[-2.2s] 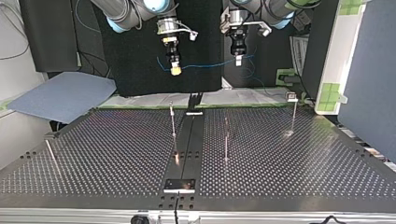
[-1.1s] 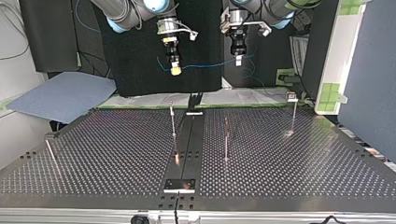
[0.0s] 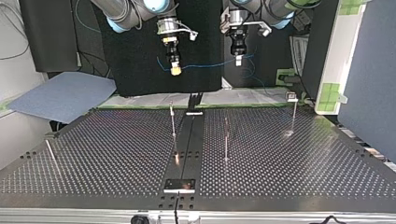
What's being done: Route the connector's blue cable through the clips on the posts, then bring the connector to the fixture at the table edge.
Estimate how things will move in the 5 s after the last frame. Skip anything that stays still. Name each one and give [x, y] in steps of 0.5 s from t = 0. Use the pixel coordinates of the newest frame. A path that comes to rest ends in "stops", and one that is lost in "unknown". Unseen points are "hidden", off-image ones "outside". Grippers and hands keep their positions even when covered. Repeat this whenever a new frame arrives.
blue cable with connector: [218, 65] [218, 65] [218, 65] [218, 65] [218, 65] [218, 65] [218, 64] [218, 58] [218, 54] [218, 55] [221, 66]
robot's left gripper: [238, 65] [238, 65] [238, 65] [238, 65] [238, 65] [238, 65] [239, 63] [241, 58] [242, 57] [242, 56] [249, 61]
robot's right gripper: [177, 71] [177, 71] [177, 71] [177, 71] [177, 71] [177, 71] [176, 70] [175, 66] [172, 60] [172, 60] [181, 71]

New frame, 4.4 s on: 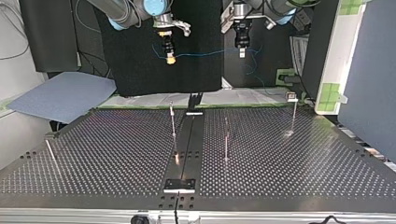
blue cable with connector: [218, 53] [221, 64] [222, 77] [218, 94] [213, 101] [212, 108] [211, 114] [210, 119] [210, 121] [210, 121] [211, 127]
robot's left gripper: [242, 56] [248, 59] [252, 74] [258, 95] [257, 102] [257, 113] [257, 124] [256, 128] [257, 133] [254, 137] [253, 144]
robot's right gripper: [172, 59] [180, 69] [181, 84] [169, 102] [157, 109] [157, 111] [155, 117] [155, 119] [157, 121] [157, 125] [157, 130]

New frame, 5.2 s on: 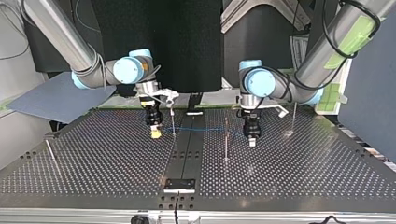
blue cable with connector: [212, 129] [212, 131] [212, 131] [212, 131] [214, 132] [216, 131] [218, 130] stops
robot's left gripper: [253, 145] [254, 152] [253, 151] [253, 149] [255, 141] [245, 132] [242, 118] [236, 109] [234, 115] stops
robot's right gripper: [158, 132] [155, 144] stops

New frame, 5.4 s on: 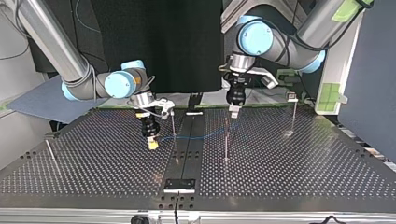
robot's left gripper: [233, 113] [219, 116] [202, 111] [194, 115] [199, 122] [205, 132] [208, 140] [209, 147] [208, 143] [210, 143] [205, 133]
robot's right gripper: [155, 143] [155, 142] [155, 142] [155, 141] [154, 141] [155, 141] [155, 140] [155, 140] [155, 141] [154, 140] [153, 134]

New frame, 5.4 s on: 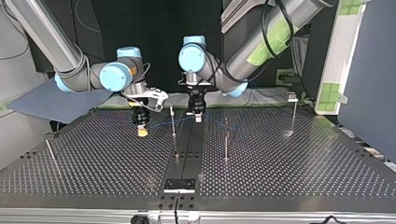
blue cable with connector: [215, 121] [213, 110] [214, 107] [214, 107] [213, 107] [212, 108] [211, 110] [210, 111] [208, 112] [208, 113] [207, 115]
robot's left gripper: [199, 121] [193, 106] [193, 103] [195, 103] [194, 100] [193, 101] [192, 103] [192, 105] [188, 107] stops
robot's right gripper: [145, 130] [149, 120] [157, 106] [157, 97] [154, 88] [146, 93] [143, 96] [141, 100] [138, 104] [134, 107] [132, 108]

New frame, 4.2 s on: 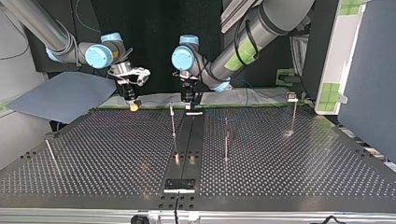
blue cable with connector: [208, 113] [207, 114] [206, 116] [205, 118] [204, 119] [203, 121] stops
robot's left gripper: [188, 108] [188, 110] [185, 110] [185, 120] [188, 123] [189, 126] [189, 129] stops
robot's right gripper: [136, 106] [133, 108] [132, 108] [128, 110] [127, 111] [131, 112] [130, 117] [128, 120] [131, 121] stops

